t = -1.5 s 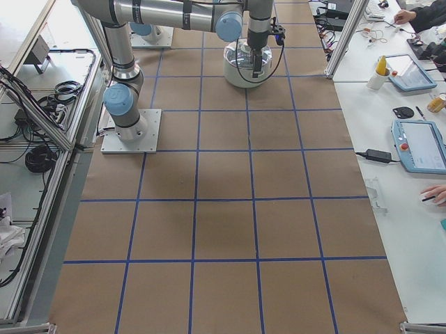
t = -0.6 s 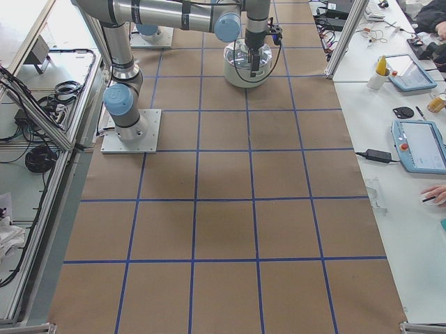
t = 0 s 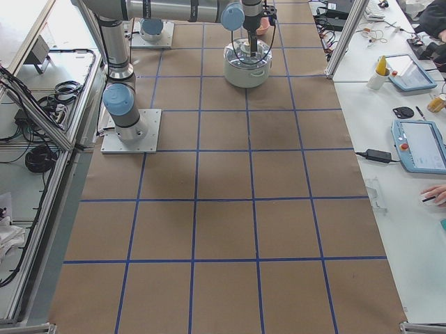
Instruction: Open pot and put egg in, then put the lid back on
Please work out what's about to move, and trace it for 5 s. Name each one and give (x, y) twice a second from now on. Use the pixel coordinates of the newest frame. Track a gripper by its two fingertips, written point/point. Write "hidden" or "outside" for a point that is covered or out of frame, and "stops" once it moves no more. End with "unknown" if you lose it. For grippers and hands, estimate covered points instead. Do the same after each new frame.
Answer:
glass pot lid: (247, 54) (247, 54) (247, 54) (247, 54) (247, 53) (246, 51) (245, 50) (245, 56) (245, 67) (244, 78) (244, 78)
robot's left gripper: outside (241, 0)/(247, 6) (248, 8)/(253, 14) (251, 18)/(255, 26) (252, 20)/(256, 28) (253, 21)/(257, 29) (252, 24)/(257, 32) (253, 27)/(256, 33) (254, 25)/(257, 30) (257, 11)/(260, 16) (256, 14)/(259, 19)
robot's right gripper: (251, 45)/(253, 58) (252, 35)/(253, 49) (248, 36)/(251, 49) (249, 40)/(251, 52) (249, 44)/(251, 51) (247, 39)/(249, 46) (246, 33)/(248, 41) (249, 46)/(251, 54) (248, 59)/(250, 68) (247, 66)/(250, 75) (246, 65)/(249, 74)

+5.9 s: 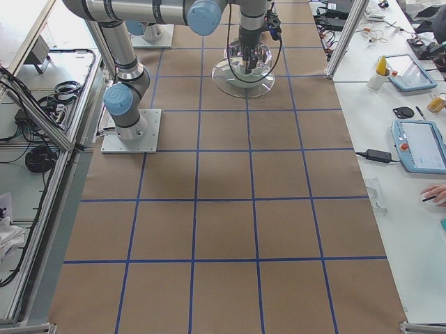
glass pot lid: (243, 77) (243, 75) (243, 73) (244, 69) (245, 59) (247, 49) stops
robot's left gripper: (247, 43)/(249, 48) (245, 49)/(248, 54) (244, 46)/(248, 53) (251, 25)/(256, 31) outside/(256, 5) outside stops
robot's right gripper: (246, 64)/(249, 73) (246, 64)/(249, 72) (246, 63)/(249, 72) (246, 57)/(249, 66) (248, 42)/(251, 50) (248, 37)/(252, 44) (249, 36)/(253, 43) (248, 39)/(252, 45) stops

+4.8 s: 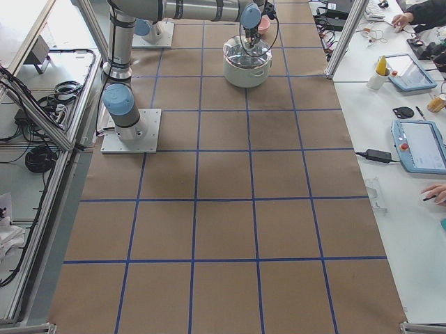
robot's right gripper: (247, 41)/(252, 48) (248, 42)/(252, 48) (248, 42)/(252, 49) (250, 42)/(254, 49) (250, 42)/(254, 48) (248, 36)/(256, 48) (249, 35)/(256, 47) (254, 45)/(261, 57) (257, 51)/(264, 64) (255, 57)/(259, 71) (254, 59)/(257, 74)

